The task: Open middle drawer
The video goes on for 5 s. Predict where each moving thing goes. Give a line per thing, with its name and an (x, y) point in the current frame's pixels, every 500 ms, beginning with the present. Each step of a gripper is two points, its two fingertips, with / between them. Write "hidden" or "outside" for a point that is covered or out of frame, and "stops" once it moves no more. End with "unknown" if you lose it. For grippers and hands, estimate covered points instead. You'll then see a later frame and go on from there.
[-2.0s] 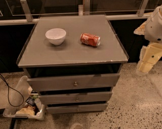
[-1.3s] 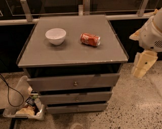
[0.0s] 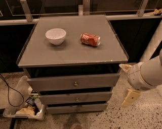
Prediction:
gripper: (119, 65)/(124, 107) (113, 72)/(117, 109) (111, 77)/(113, 110) (111, 81)/(111, 112) (111, 83)/(112, 114) (107, 85)/(106, 115) (103, 87)/(99, 114) (102, 89)/(97, 114) (101, 89)/(96, 114) (100, 89)/(96, 113) (99, 88)/(95, 111)

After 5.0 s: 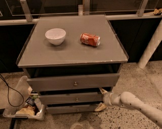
gray wooden drawer: (75, 96) (75, 96) (75, 96) (75, 96) (75, 97) (75, 97) (75, 98) (75, 98) (75, 98) (75, 99) (75, 100)
gripper: (99, 88)/(95, 111) (99, 87)/(94, 107) (98, 88)/(93, 108) (97, 88)/(93, 107) (94, 88)/(92, 101) (93, 91)/(92, 99) (93, 92)/(92, 99) (93, 92)/(92, 99) (93, 92)/(92, 99) (93, 94)/(92, 101) (93, 95)/(92, 106)

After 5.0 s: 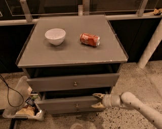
gripper: (93, 95)/(92, 106) (93, 96)/(92, 104) (94, 99)/(93, 106) (95, 102)/(95, 105) (94, 103)/(95, 105) (95, 101)/(95, 108) (96, 94)/(96, 118) (97, 93)/(98, 120) (97, 93)/(97, 121) (96, 95)/(96, 119) (94, 100)/(94, 113)

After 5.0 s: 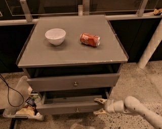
gray wooden drawer: (75, 102) (75, 105) (75, 107) (75, 107) (75, 107) (75, 106) (75, 106) (75, 106) (75, 107) (75, 107) (75, 108)
gripper: (94, 100)/(94, 113) (96, 106)/(97, 113) (98, 111)/(99, 117) (98, 111)/(99, 116) (99, 109)/(100, 120) (100, 105)/(101, 124) (100, 102)/(103, 128) (99, 106)/(97, 123) (98, 109)/(96, 120) (98, 111)/(97, 119) (97, 112)/(98, 118)

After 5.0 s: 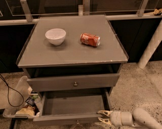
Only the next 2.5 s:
gripper: (97, 112)/(98, 118) (98, 113)/(98, 118) (98, 113)/(98, 118) (98, 113)/(98, 118) (98, 113)/(98, 118) (98, 112)/(98, 125)

